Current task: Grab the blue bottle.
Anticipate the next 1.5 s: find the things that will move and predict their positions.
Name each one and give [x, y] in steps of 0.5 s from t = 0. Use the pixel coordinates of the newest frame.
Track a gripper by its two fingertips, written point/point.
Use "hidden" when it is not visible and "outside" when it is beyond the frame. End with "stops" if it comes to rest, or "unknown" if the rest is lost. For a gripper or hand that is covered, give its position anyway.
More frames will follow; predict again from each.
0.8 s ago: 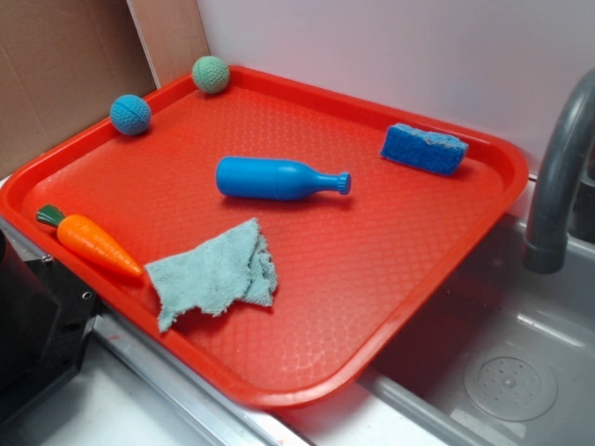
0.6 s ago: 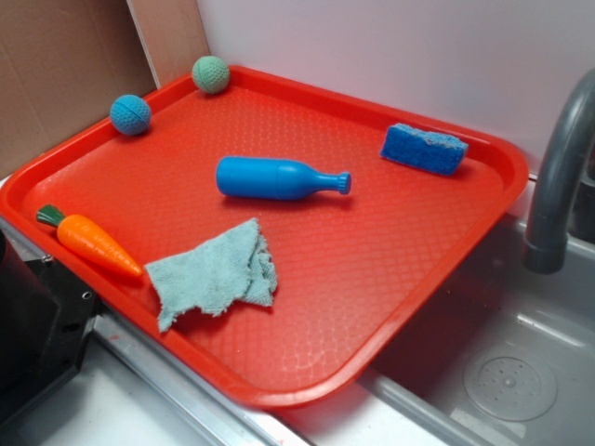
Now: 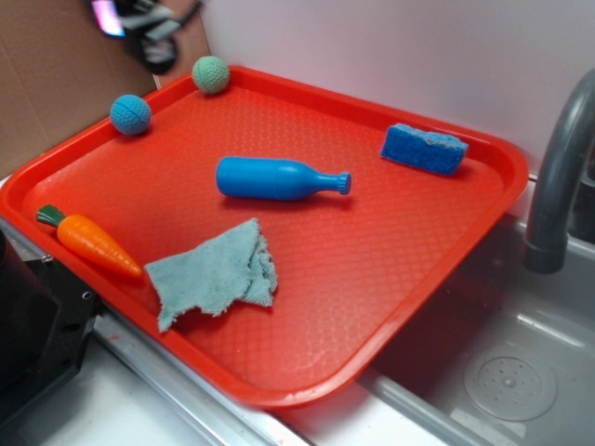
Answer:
blue plastic bottle: [279, 178] [280, 178] [289, 169] [295, 162]
robot's right gripper: [134, 44]/[171, 70] [285, 91]/[287, 143] [290, 149]/[278, 192] [297, 158]/[290, 192]

